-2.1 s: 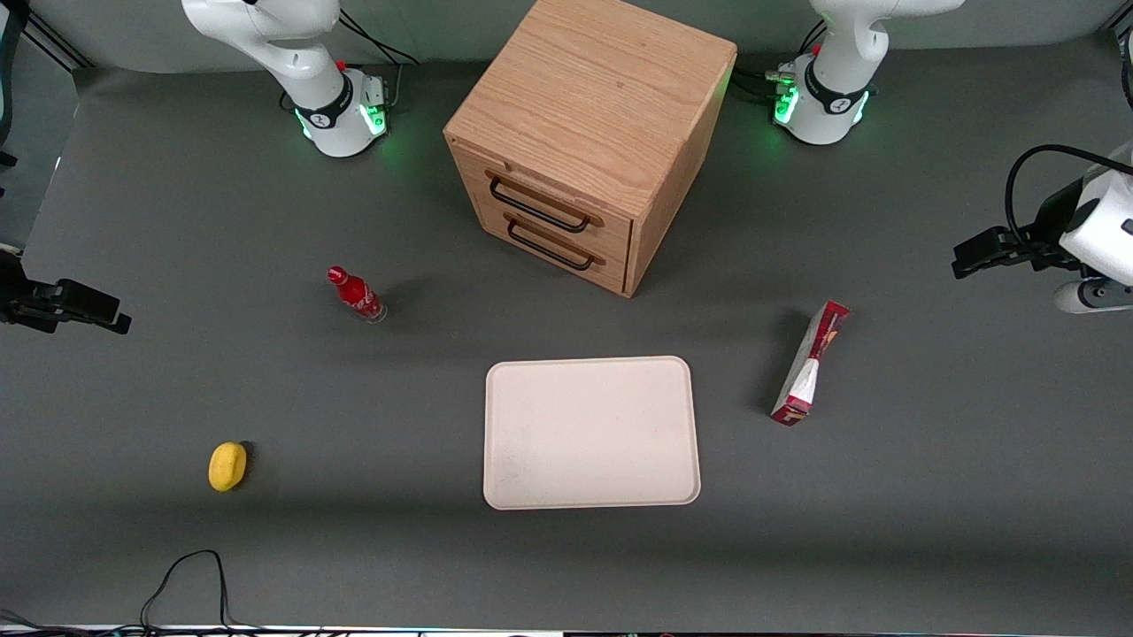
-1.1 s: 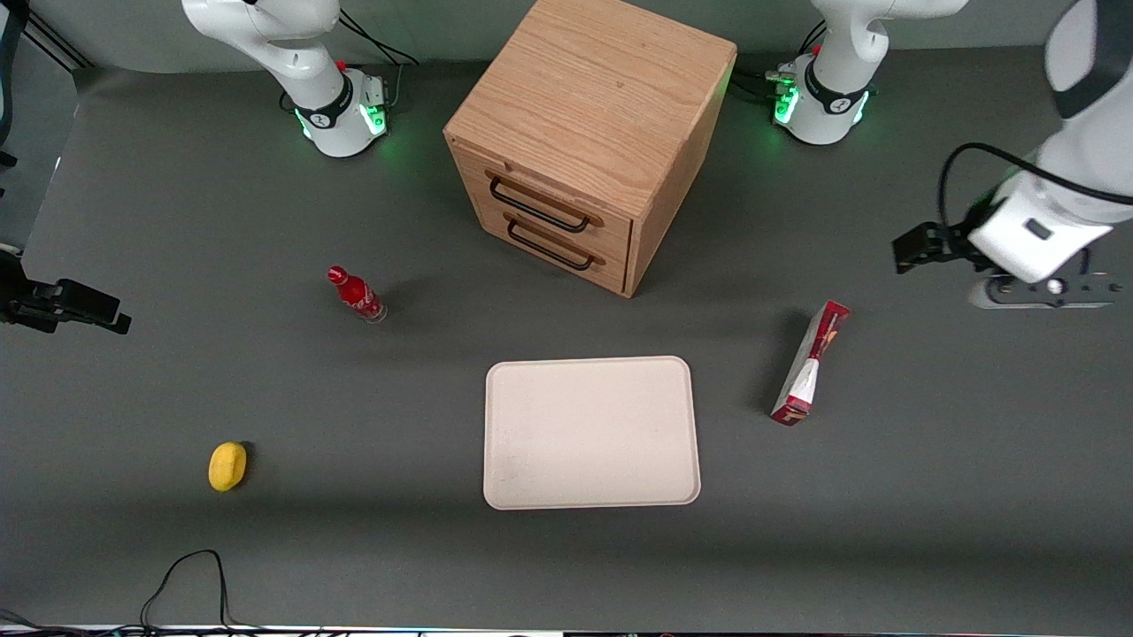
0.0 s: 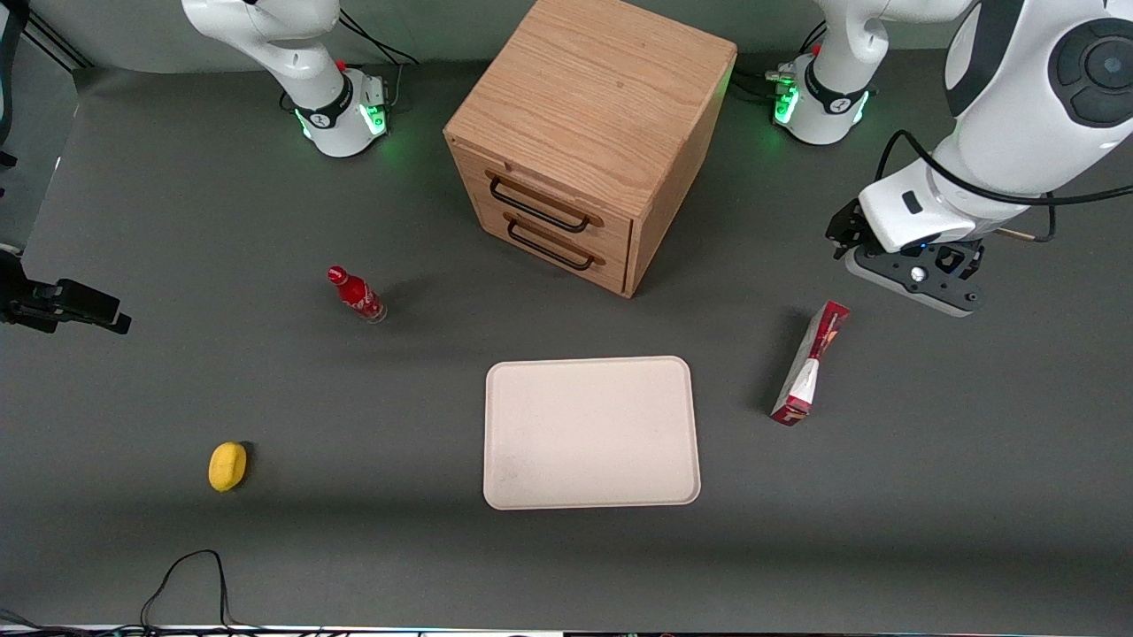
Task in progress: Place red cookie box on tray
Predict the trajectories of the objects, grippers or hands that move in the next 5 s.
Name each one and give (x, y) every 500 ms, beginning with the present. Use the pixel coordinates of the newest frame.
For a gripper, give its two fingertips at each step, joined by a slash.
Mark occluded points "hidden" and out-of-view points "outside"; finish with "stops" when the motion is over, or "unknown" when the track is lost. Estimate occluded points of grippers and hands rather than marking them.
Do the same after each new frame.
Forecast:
red cookie box: (809, 363) (809, 363) (809, 363) (809, 363) (809, 363) (808, 362) (815, 362) (861, 335) (926, 293) (871, 302) (789, 323)
gripper: (840, 254)/(907, 283) (830, 272)/(890, 302) (806, 304)/(858, 331) (789, 328)/(835, 352) (788, 341)/(834, 365) (800, 351)/(817, 360) (811, 359)/(812, 360) (863, 343)/(864, 343) (943, 279)/(945, 280) (941, 302)/(942, 303) (826, 340)/(828, 340)

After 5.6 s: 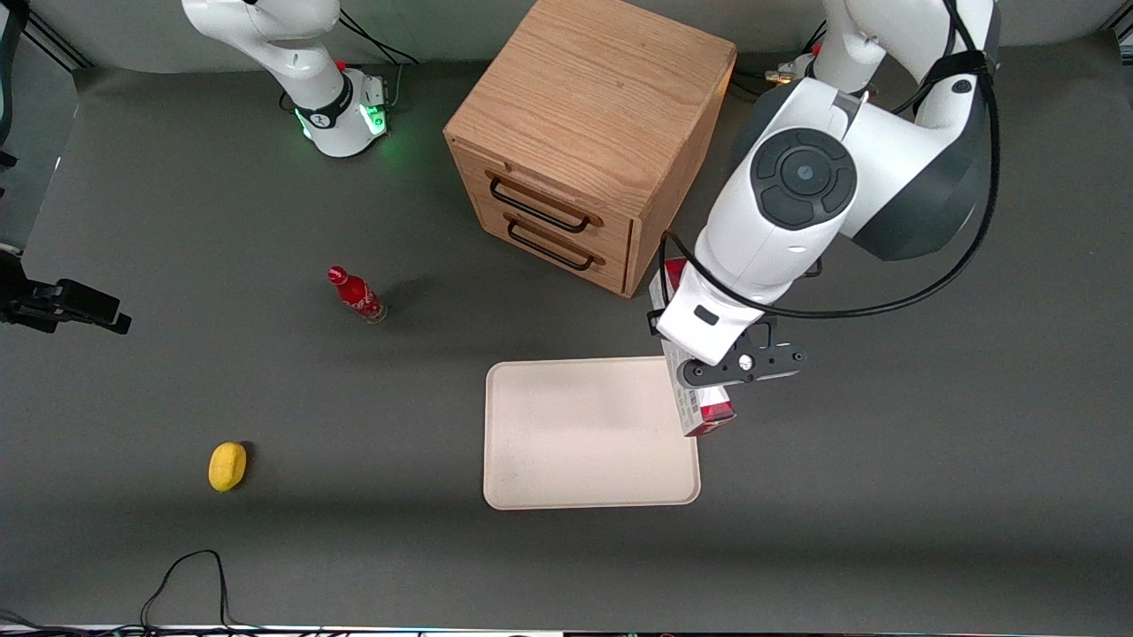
red cookie box: (692, 347) (682, 383) (673, 416) (673, 424) stops
gripper: (687, 340)/(689, 340) (684, 374)/(686, 374) (669, 411)/(670, 411) (668, 422)/(669, 422) (663, 429)/(687, 428) (662, 401)/(720, 396) (745, 299)/(819, 294) (874, 286)/(949, 284) (935, 284)/(1009, 283) (954, 289)/(1028, 286) (953, 287)/(1027, 284)

